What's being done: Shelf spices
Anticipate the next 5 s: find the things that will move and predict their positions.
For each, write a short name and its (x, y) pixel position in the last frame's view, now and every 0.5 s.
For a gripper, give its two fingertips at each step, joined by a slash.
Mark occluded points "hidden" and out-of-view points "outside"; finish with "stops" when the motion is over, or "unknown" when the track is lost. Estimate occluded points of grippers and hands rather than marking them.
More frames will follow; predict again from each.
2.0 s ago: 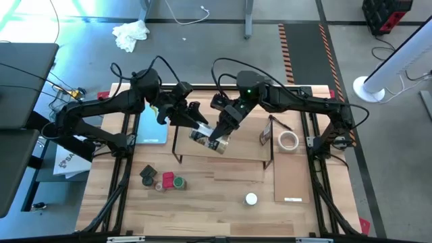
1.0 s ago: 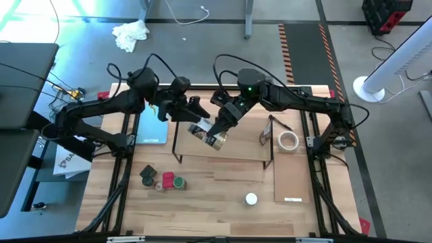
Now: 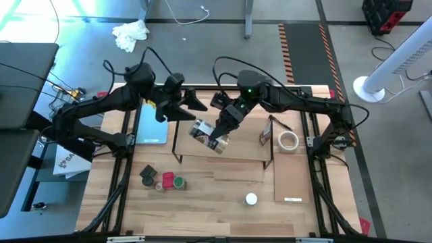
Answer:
spice canister with gold lid: (209, 136) (209, 136) (208, 136) (207, 134) (205, 127) (201, 114) (198, 102) (197, 97) (198, 91) (200, 85) (190, 71)
robot's left gripper: (207, 110)/(196, 118) (208, 121)/(195, 127) (209, 124)/(196, 128) (209, 125)/(198, 130) (209, 126)/(201, 131) (206, 118)/(197, 122) (198, 92)/(190, 97) (198, 93)/(191, 98) (196, 87)/(191, 92) (199, 84)/(195, 88) (188, 66)/(186, 70)
robot's right gripper: (211, 138)/(209, 140) (210, 137)/(208, 140) (209, 137)/(208, 139) (206, 133)/(205, 135) (207, 134)/(206, 137) (210, 126)/(205, 130) (207, 103)/(202, 107) (207, 101)/(203, 106) (206, 88)/(203, 92) (201, 73)/(201, 76) (222, 45)/(220, 48)

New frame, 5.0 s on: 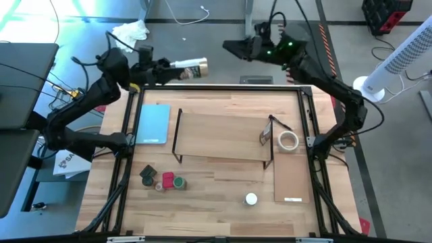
spice canister with gold lid: (189, 70) (193, 76) (196, 74) (202, 79) (204, 78) (230, 68) (240, 89) hidden hidden (260, 131) (260, 134)
robot's left gripper: (187, 65)/(185, 69) (190, 71)/(186, 74) (192, 69)/(190, 72) (200, 74)/(197, 78) (199, 73)/(196, 77) (181, 66)/(173, 72) (135, 42)/(128, 51) (150, 60)/(151, 65) (151, 60)/(152, 66) (153, 60)/(156, 65) (156, 60)/(159, 65)
robot's right gripper: (223, 44)/(221, 47) (210, 59)/(210, 64) (206, 71)/(206, 74) (204, 78)/(204, 81) (205, 79)/(204, 81) (233, 67)/(230, 67) (243, 92)/(246, 88) (236, 131)/(244, 123) (237, 135)/(246, 126) (252, 134)/(262, 127) (253, 137)/(262, 130)

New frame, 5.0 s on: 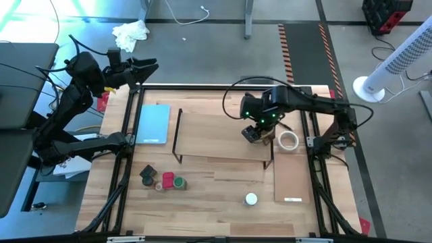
robot's left gripper: (156, 60)/(159, 65) (157, 60)/(159, 65) (157, 60)/(159, 65) (158, 61)/(159, 68) (156, 73)/(150, 82) (157, 105)/(145, 114) (161, 107)/(154, 114) (163, 105)/(160, 111) (165, 106)/(162, 113) stops
robot's right gripper: (253, 137)/(262, 130) (252, 135)/(262, 128) (251, 134)/(262, 126) (249, 126)/(260, 119) (222, 118)/(227, 111) (234, 178)/(242, 168) (249, 203)/(259, 191) (249, 208)/(258, 195) (245, 200)/(254, 189) (242, 202)/(252, 193) (247, 208)/(252, 201)

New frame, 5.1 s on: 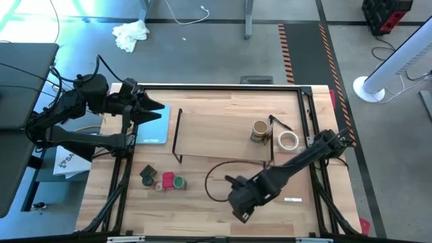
small spice bottle with white cap: hidden (232, 144) hidden hidden (229, 146) hidden hidden hidden hidden (235, 133) (236, 130)
robot's right gripper: (245, 207)/(250, 200) (234, 149)/(240, 142) (232, 136)/(237, 129) (228, 146)/(233, 139) (226, 146)/(235, 135) (226, 144)/(235, 134) (226, 147)/(235, 137) (226, 151)/(235, 140) (227, 145)/(234, 136) (227, 131)/(234, 122) (221, 126)/(229, 118)

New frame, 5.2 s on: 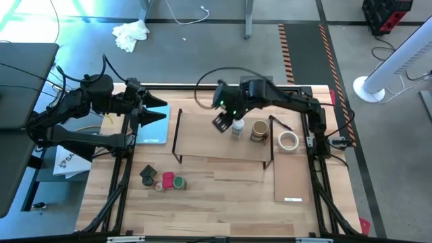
robot's left gripper: (167, 104)/(167, 115) (169, 104)/(168, 116) (169, 106)/(170, 118) (172, 107)/(173, 119) (173, 107)/(174, 119) (175, 108)/(177, 120) (180, 113)/(181, 126) (180, 110)/(181, 123) (180, 110)/(181, 123) (181, 111)/(182, 123) (186, 114)/(188, 127)
robot's right gripper: (222, 122)/(227, 117) (237, 111)/(237, 111) (237, 124)/(237, 124) (232, 116)/(232, 116) (224, 127)/(224, 127) (233, 134)/(233, 134) (229, 136)/(229, 136) (223, 121)/(223, 121) (227, 124)/(227, 124) (226, 128)/(226, 128) (229, 132)/(229, 132)

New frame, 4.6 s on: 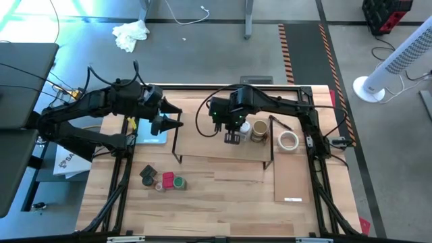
robot's left gripper: (181, 111)/(183, 124) (187, 115)/(189, 127) (187, 113)/(189, 126) (187, 114)/(189, 126) (187, 115)/(189, 127) (187, 115)/(189, 128) (187, 115)/(189, 128) (187, 115)/(189, 128) (175, 119)/(168, 129) (158, 151)/(156, 165) (168, 177)/(161, 194)
robot's right gripper: (230, 128)/(230, 128) (229, 132)/(229, 132) (230, 122)/(230, 122) (229, 127)/(229, 127) (229, 129)/(229, 129) (233, 122)/(233, 122) (231, 127)/(231, 127) (233, 131)/(233, 131) (209, 131)/(209, 131) (206, 139)/(206, 139) (210, 149)/(210, 149)

